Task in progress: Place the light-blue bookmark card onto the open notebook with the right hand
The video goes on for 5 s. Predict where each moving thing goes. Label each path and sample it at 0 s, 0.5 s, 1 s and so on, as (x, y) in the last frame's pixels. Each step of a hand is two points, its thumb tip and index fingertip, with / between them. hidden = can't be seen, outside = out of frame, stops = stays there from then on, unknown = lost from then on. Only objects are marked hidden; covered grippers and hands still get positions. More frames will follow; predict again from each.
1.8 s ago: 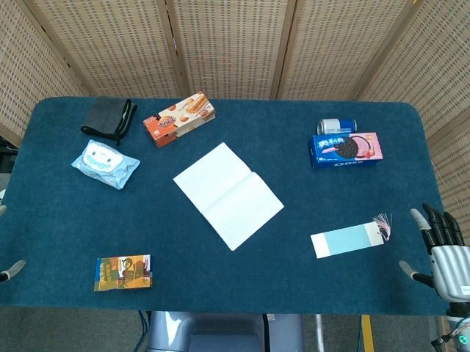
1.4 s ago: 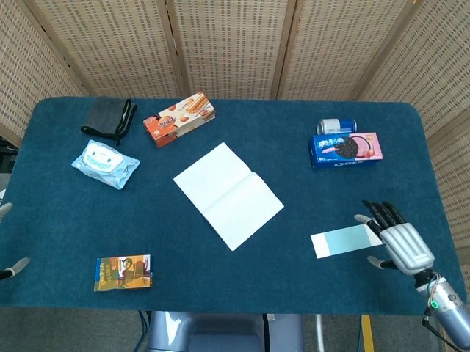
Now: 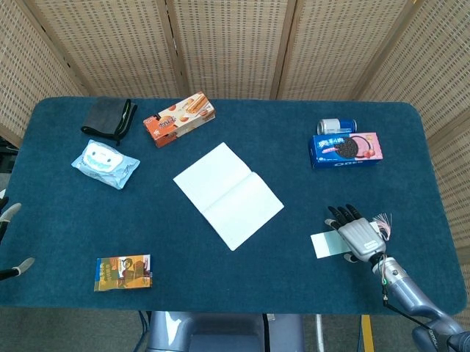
light-blue bookmark card with pink tassel: (347, 240) (347, 240) (348, 241) (349, 242) (346, 242) (342, 236) (332, 215) (296, 180) (245, 159) (229, 166) (225, 173)
left robot hand: (34, 259)/(20, 205) (34, 259)/(21, 205) (33, 259)/(19, 204) (33, 259)/(19, 204) (33, 259)/(19, 204) (32, 259)/(18, 204) (30, 255)/(15, 200) (27, 246)/(8, 193) (25, 238)/(2, 187) (25, 235)/(2, 183) (25, 234)/(3, 181)
right robot hand: (345, 256)/(326, 221) (345, 255)/(326, 221) (344, 256)/(328, 228) (344, 256)/(328, 230) (342, 256)/(326, 230) (338, 251)/(322, 225) (327, 231)/(311, 204) (292, 196)/(272, 171) (241, 175)/(218, 155) (222, 182)/(200, 166) (218, 189)/(197, 173)

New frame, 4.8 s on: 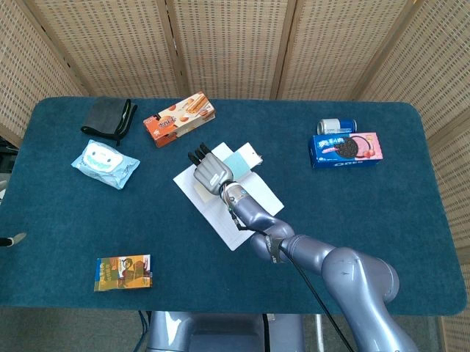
light-blue bookmark card with pink tassel: (227, 172) (222, 175) (214, 177) (214, 177) (214, 177) (215, 178) (218, 180) (220, 182) stops
left robot hand: (25, 234)/(3, 181) (25, 233)/(3, 180) (28, 235)/(10, 183) (28, 235)/(11, 183) (28, 235)/(11, 183) (29, 234)/(11, 183) (31, 234)/(14, 183) stops
right robot hand: (220, 188)/(199, 172) (216, 191)/(194, 175) (211, 190)/(187, 164) (221, 197)/(198, 172) (221, 202)/(199, 179) (223, 205)/(202, 183) (227, 207)/(205, 185) (228, 209)/(208, 190) (229, 208)/(209, 188) (228, 206)/(207, 184) (223, 200)/(195, 172)

